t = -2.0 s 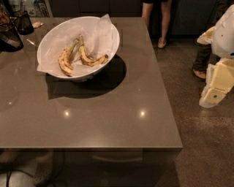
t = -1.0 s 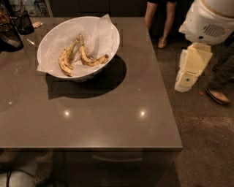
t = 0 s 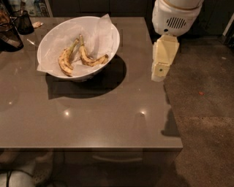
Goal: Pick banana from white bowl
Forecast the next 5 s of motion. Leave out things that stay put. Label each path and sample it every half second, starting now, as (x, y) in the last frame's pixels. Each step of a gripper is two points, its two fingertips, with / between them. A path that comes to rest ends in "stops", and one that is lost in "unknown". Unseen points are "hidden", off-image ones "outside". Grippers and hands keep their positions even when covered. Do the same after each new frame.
robot gripper: (157, 79)/(158, 70) (133, 69)/(133, 61) (121, 64)/(122, 55) (110, 58)/(111, 50) (104, 53)/(105, 45) (100, 51)/(101, 43) (96, 49)/(98, 42) (89, 51)/(91, 44) (85, 54)/(86, 46) (83, 58)/(85, 49) (86, 64)/(88, 54)

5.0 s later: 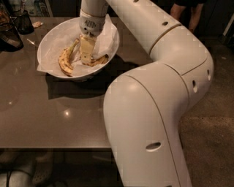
spotted yellow banana: (89, 58) (89, 58) (89, 58) (89, 58) (88, 57) (86, 55) (86, 55) (84, 53) (82, 51) (81, 50) (83, 52)
robot gripper: (86, 64)/(88, 54) (87, 66)/(90, 56) (88, 68)/(91, 57) (89, 67)/(91, 57) (90, 65)/(91, 58) (91, 62)/(92, 57) (91, 63)/(92, 57) (89, 61)/(90, 55) (87, 60)/(89, 54) (86, 60)/(88, 54) (87, 62)/(89, 55)

